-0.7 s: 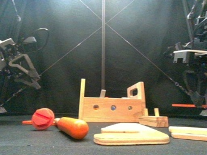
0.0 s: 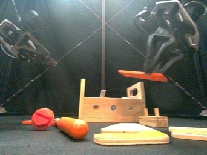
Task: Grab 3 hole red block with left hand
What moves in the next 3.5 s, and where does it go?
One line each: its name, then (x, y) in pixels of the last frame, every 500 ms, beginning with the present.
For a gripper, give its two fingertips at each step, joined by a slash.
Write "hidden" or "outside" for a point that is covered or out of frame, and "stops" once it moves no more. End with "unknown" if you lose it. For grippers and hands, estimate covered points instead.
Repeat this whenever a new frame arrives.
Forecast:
red three-hole block: (143, 76) (117, 76) (110, 80) (109, 81) (109, 81) (109, 82) stops
left gripper: (57, 64)/(55, 66) (77, 67)/(74, 69) (84, 72)/(88, 75) (92, 75)/(98, 83) (95, 76)/(100, 84) (96, 78)/(99, 84) (96, 79)/(99, 85) (96, 80)/(99, 85)
right gripper: (148, 74)/(154, 73) (123, 77)/(130, 76) (118, 81)/(125, 80) (116, 82)/(124, 81) (116, 82)/(124, 82) (117, 83)/(124, 83) stops

